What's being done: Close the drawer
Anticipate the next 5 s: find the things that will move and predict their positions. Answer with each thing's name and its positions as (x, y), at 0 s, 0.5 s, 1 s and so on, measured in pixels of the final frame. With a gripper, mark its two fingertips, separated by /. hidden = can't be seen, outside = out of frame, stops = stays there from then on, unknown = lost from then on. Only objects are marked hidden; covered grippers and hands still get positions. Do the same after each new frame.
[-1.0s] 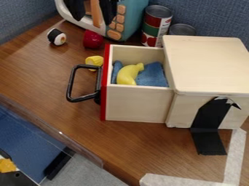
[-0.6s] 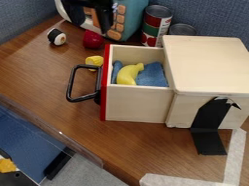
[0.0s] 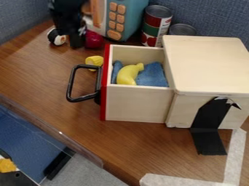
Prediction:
wooden drawer with red front and black handle: (130, 84) (130, 84) (130, 84) (130, 84) (130, 84) (141, 85) (153, 86) (167, 87) (192, 88) (195, 88) (195, 89)
black robot gripper: (63, 35)/(77, 47) (70, 51)/(70, 68) (51, 59)/(48, 77) (46, 73)/(42, 91) (52, 78)/(49, 97) (65, 82)/(63, 101) (78, 85)/(78, 105) (94, 89)/(95, 109) (117, 90)/(122, 108) (116, 85)/(123, 102) (97, 43)/(114, 59)

